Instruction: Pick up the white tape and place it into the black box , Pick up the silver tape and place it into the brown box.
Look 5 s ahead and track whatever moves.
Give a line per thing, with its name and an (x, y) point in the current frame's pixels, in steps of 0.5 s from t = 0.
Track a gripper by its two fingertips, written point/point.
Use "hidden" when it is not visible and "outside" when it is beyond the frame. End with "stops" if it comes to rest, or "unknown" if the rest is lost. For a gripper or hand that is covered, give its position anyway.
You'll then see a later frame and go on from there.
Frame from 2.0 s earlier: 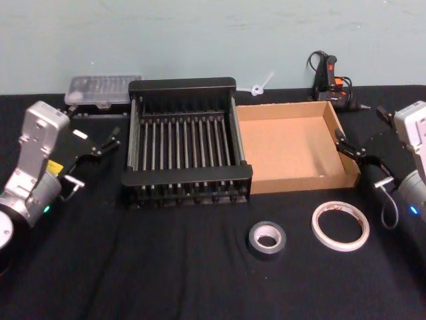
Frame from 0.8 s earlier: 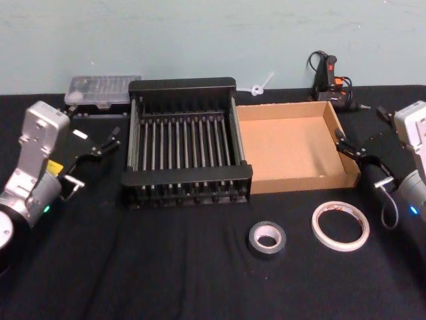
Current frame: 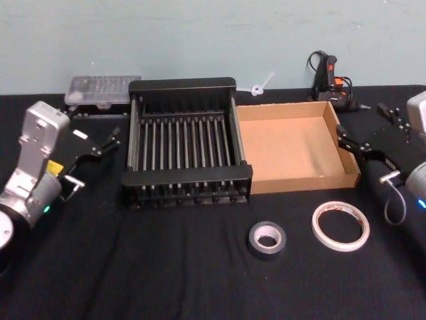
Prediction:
robot's right gripper: (339, 125)/(377, 107) (349, 124)/(387, 106) (353, 148)/(389, 129) (347, 190)/(379, 171) (342, 204)/(373, 186) (339, 211)/(370, 195) (339, 214)/(369, 198) stops

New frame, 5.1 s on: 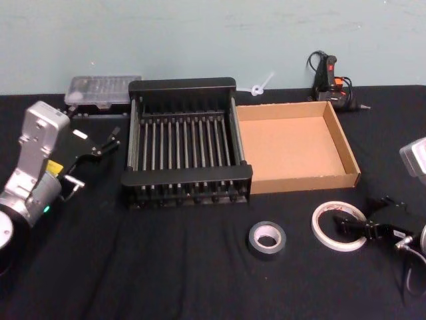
white tape roll: (341, 227) (341, 227) (341, 226) (341, 223) (343, 216) (350, 192) (339, 169) (314, 156) (285, 145) (257, 133) (235, 124)
robot's right gripper: (338, 216)/(368, 201) (344, 213)/(361, 204) (353, 210)/(356, 208) (353, 210)/(356, 208) (358, 201)/(361, 199) (366, 177)/(370, 175) (357, 150)/(361, 148) (329, 136)/(333, 134) (297, 128)/(300, 125) (268, 112)/(271, 110) (243, 103)/(247, 100)

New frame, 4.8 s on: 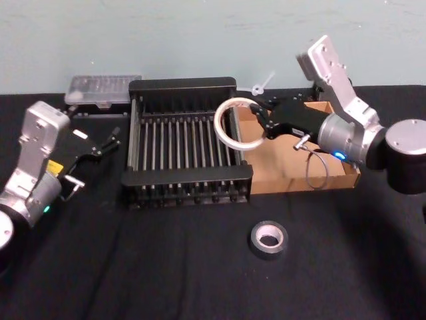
white tape roll: (241, 124) (225, 123) (213, 123) (201, 146) (198, 153) stops
robot's right gripper: (253, 105)/(257, 102) (231, 104)/(234, 101) (224, 103)/(227, 100) (220, 106)/(229, 97) (213, 112)/(235, 91) (213, 112)/(240, 87) (237, 107)/(266, 82) (264, 130)/(293, 104) (272, 163)/(300, 137) (270, 194)/(295, 169) (272, 213)/(296, 187)

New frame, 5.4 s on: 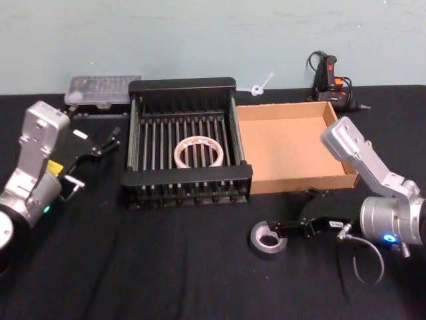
silver tape roll: (268, 240) (268, 240) (268, 240) (268, 240) (268, 240) (269, 239) (271, 237) (274, 229) (280, 198) (288, 174) (295, 151)
robot's right gripper: (269, 222)/(292, 197) (266, 228)/(289, 203) (265, 232)/(287, 207) (264, 234)/(287, 209) (264, 234)/(287, 209) (268, 229)/(282, 213) (274, 223)/(279, 218) (275, 223)/(279, 218) (285, 181)/(290, 177) (297, 138)/(303, 134) (306, 124)/(312, 121)

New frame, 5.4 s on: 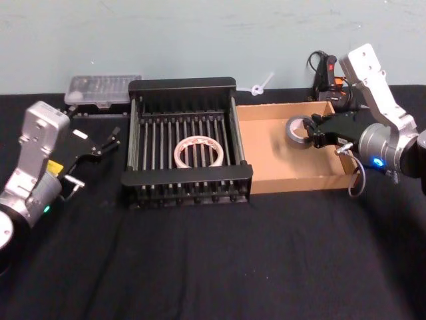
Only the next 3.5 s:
silver tape roll: (302, 132) (306, 149) stops
robot's right gripper: (307, 122)/(312, 119) (303, 123)/(314, 117) (295, 126)/(321, 113) (293, 127)/(324, 111) (295, 119)/(330, 102) (295, 138)/(332, 120) stops

